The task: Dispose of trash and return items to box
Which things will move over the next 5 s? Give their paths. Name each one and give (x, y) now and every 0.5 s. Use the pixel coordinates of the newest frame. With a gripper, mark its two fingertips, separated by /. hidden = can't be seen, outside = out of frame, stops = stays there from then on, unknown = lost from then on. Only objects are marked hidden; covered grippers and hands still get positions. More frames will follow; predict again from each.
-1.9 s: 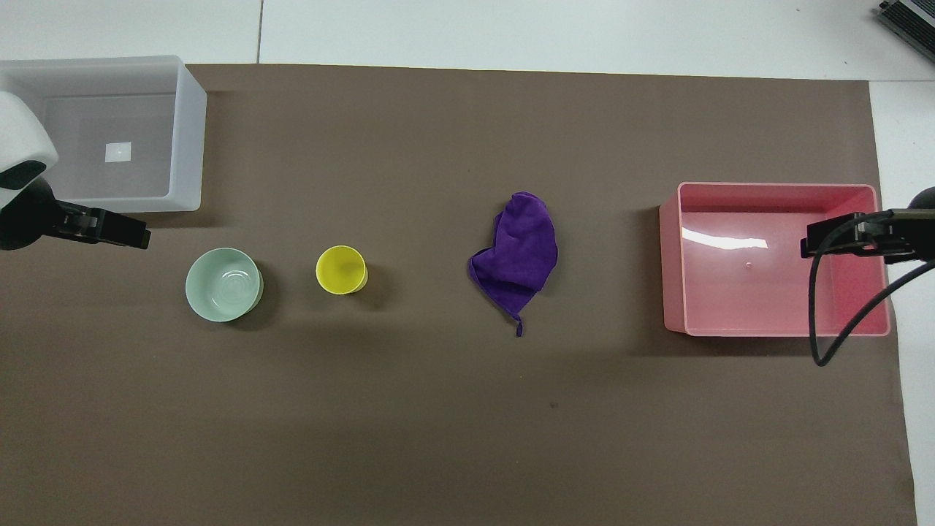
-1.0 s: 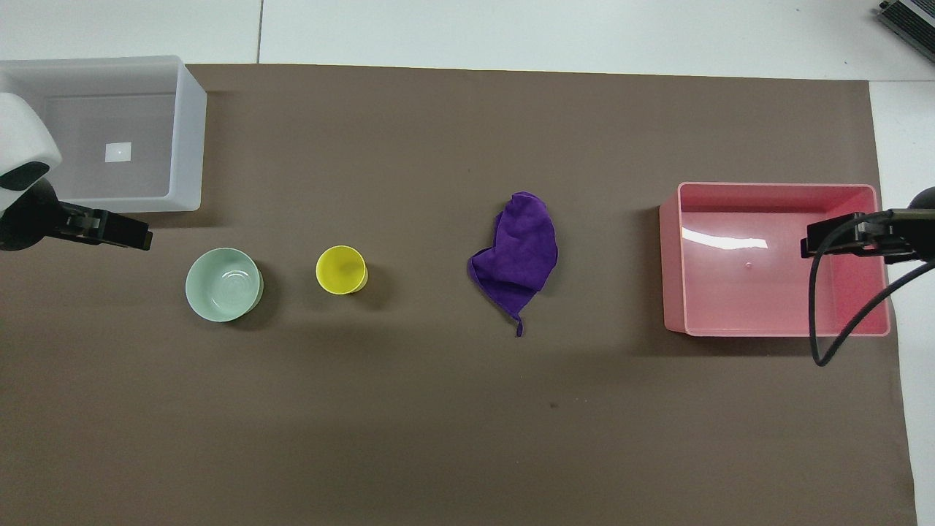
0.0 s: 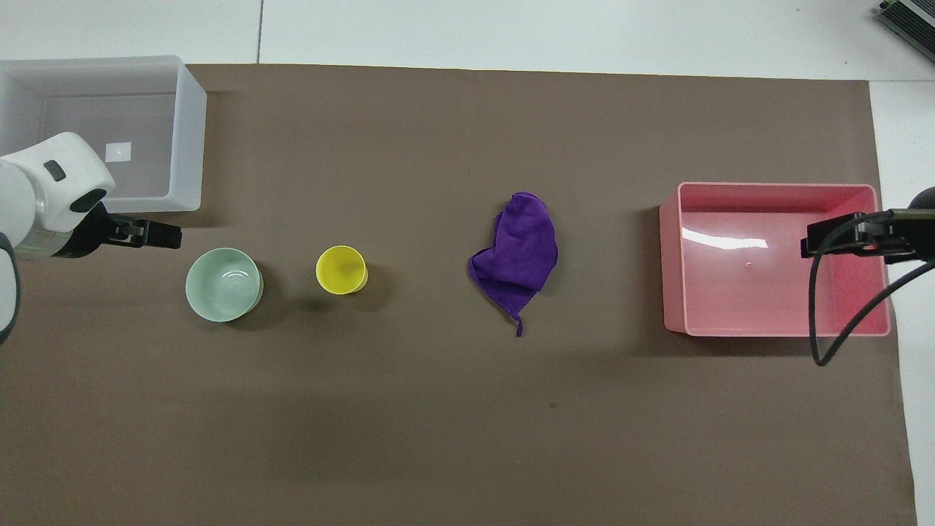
pale green bowl: (224, 285) (224, 285) (224, 285) (224, 285) (229, 272) (213, 237) (179, 186) (118, 120) (96, 94) (104, 107) (121, 127)
robot's left gripper: (177, 238)/(113, 232) (203, 254)/(146, 249) (218, 260)/(163, 256) (228, 267)/(180, 264) (210, 266)/(206, 266) (186, 235)/(185, 235) (148, 185)/(146, 185) (82, 121)/(80, 122) (60, 97)/(59, 97) (73, 112)/(72, 113) (93, 133)/(92, 133)
robot's right gripper: (886, 254)/(807, 248) (887, 254)/(808, 248) (901, 260)/(822, 252) (889, 268)/(811, 262) (837, 245)/(762, 243) (800, 249)/(726, 249) (774, 238)/(702, 239) (690, 225)/(624, 226) (617, 213)/(557, 210) (567, 217)/(512, 217) (547, 219)/(498, 223)

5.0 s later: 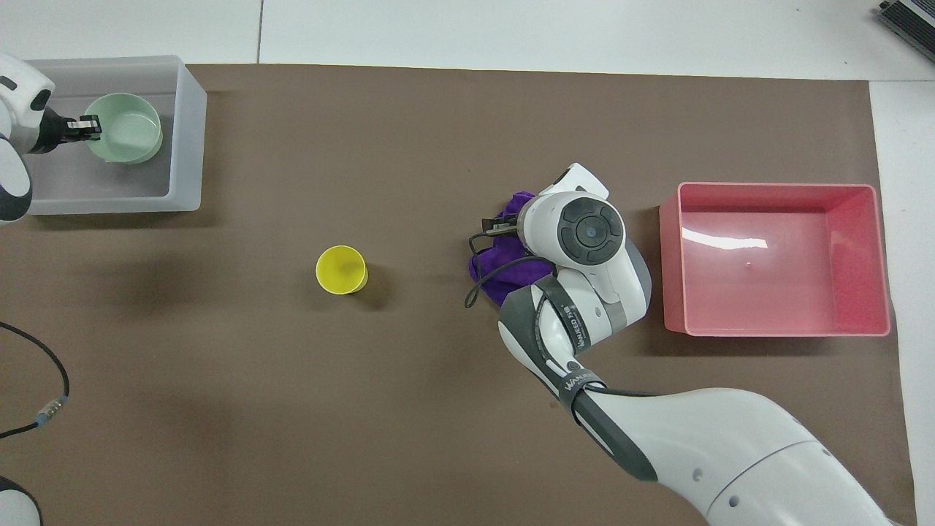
yellow cup: (342, 270) (342, 270) (342, 270) (342, 270) (342, 270) (342, 270) (342, 270) (342, 265) (289, 214) (204, 165) (135, 139)
purple cloth: (517, 257) (517, 257) (528, 255) (541, 257) (557, 245) (600, 239) (713, 247) (785, 247) (792, 246) (757, 273) (736, 283)
robot's left gripper: (96, 135)/(94, 135) (107, 136)/(87, 139) (121, 125)/(62, 126) (193, 186)/(134, 182) (286, 233)/(229, 227) (331, 256)/(278, 246) (345, 273)/(304, 264) (330, 263)/(328, 263) (267, 211)/(265, 211) (179, 163)/(177, 163) (110, 139)/(108, 139)
robot's right gripper: (547, 219)/(499, 224) (536, 225)/(513, 227) (538, 225)/(532, 225) (557, 221)/(550, 220) (565, 214)/(558, 214) (621, 207)/(612, 206) (742, 209)/(732, 208) (806, 211)/(797, 211) (809, 217)/(801, 217) (776, 251)/(768, 250) (778, 257)/(747, 254)

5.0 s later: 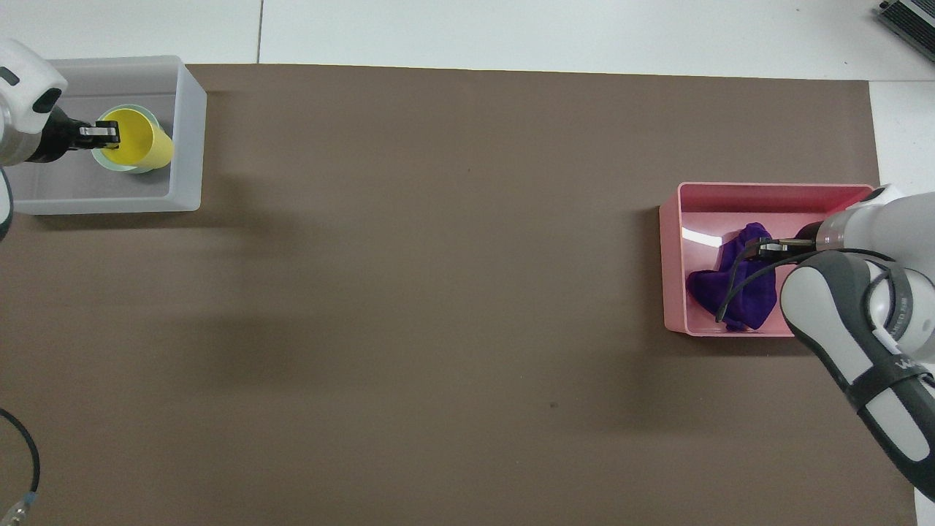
yellow cup: (137, 140) (113, 129) (117, 136) (119, 141) stops
robot's left gripper: (113, 140)/(112, 141) (83, 129)/(81, 129) (89, 143)/(87, 144) (101, 146)/(97, 147) (110, 138)/(74, 142) (125, 154)/(67, 149) (167, 193)/(103, 182) (203, 215)/(135, 204) (165, 202)/(90, 191) (142, 230)/(67, 223) (142, 231)/(67, 223)
robot's right gripper: (777, 258)/(748, 255) (805, 243)/(750, 236) (803, 241)/(740, 235) (884, 237)/(807, 228) outside/(870, 248) outside/(861, 254) (933, 265)/(848, 254) (930, 263)/(847, 251) (923, 265)/(840, 254) (916, 266)/(834, 257) (912, 272)/(831, 263)

